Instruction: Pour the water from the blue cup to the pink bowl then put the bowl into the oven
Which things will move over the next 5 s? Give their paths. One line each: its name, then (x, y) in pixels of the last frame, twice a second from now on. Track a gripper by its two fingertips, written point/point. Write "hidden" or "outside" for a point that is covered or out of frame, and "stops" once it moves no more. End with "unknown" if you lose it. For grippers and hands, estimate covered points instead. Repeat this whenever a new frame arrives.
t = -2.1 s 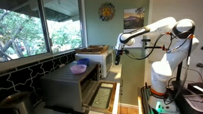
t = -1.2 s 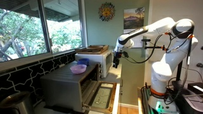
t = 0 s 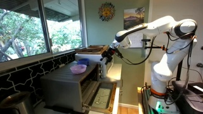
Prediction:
blue cup: (83, 62) (83, 62) (83, 62) (83, 62) (83, 62) (83, 62) (83, 62) (84, 59) (84, 58) (83, 57) (83, 56)
gripper: (105, 64)/(101, 61) (97, 56)/(92, 53) (91, 57)/(86, 56) (88, 58)/(86, 58) (89, 57)/(85, 58) (88, 59)/(86, 59) (87, 59)/(87, 59) (87, 56)/(87, 57) (87, 55)/(87, 55) (85, 52)/(85, 52) (85, 49)/(85, 50)

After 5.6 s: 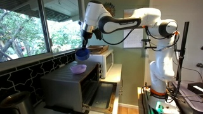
blue cup: (82, 54) (80, 56) (79, 55) (79, 55) (78, 54) (78, 54) (78, 54) (78, 54) stops
gripper: (83, 49)/(83, 49) (81, 50)/(81, 50) (79, 49)/(79, 49) (79, 48)/(79, 48) (78, 48)/(78, 48) (78, 47)/(78, 48) (78, 47)/(78, 47) (77, 46)/(77, 47) (77, 46)/(77, 47) stops

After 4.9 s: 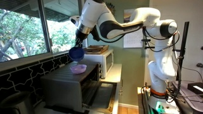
blue cup: (76, 54) (76, 54) (75, 54) (75, 54) (75, 54) (75, 53) (75, 53) (76, 54) (80, 54) (83, 56) (85, 61)
gripper: (76, 47)/(76, 47) (75, 47)/(75, 47) (74, 46)/(74, 47) (73, 46)/(73, 47) (73, 46)/(73, 46) (73, 46)/(73, 46) (75, 46)/(75, 46) (77, 48)/(77, 48) (81, 48)/(81, 49) (86, 52)/(86, 52) (88, 57)/(88, 57)

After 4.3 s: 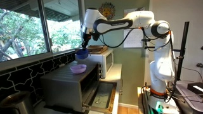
blue cup: (82, 54) (84, 59) (85, 61) stops
gripper: (84, 50)/(84, 50) (87, 55)/(87, 55) (89, 58)/(89, 58) (90, 58)/(89, 58) (92, 53)/(87, 54) (93, 52)/(87, 53) (92, 53)/(86, 55) (90, 60)/(82, 61) (88, 64)/(80, 65) (86, 67)/(83, 67) (84, 66)/(84, 66)

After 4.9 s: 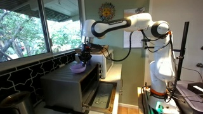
pink bowl: (78, 68) (82, 66) (88, 68) (95, 73) (101, 77) (100, 78) (97, 77) (95, 77) (93, 77) (91, 76) (90, 76)
gripper: (84, 66)/(84, 66) (86, 63)/(86, 63) (92, 66)/(92, 66) (99, 71)/(99, 71) (106, 74)/(105, 74) (106, 76)/(106, 76) (103, 77)/(102, 77) (101, 77)/(101, 76) (100, 77)/(99, 77) (97, 76)/(97, 76) (96, 76)/(95, 76)

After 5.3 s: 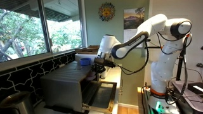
gripper: (96, 76)/(95, 76) (96, 76)/(95, 76) (96, 77)/(95, 77) (101, 81)/(94, 79) (103, 82)/(93, 80) (101, 83)/(92, 80) (101, 82)/(92, 79) (102, 82)/(93, 80) (102, 81)/(93, 79) (101, 79)/(92, 78) (101, 79)/(93, 78)

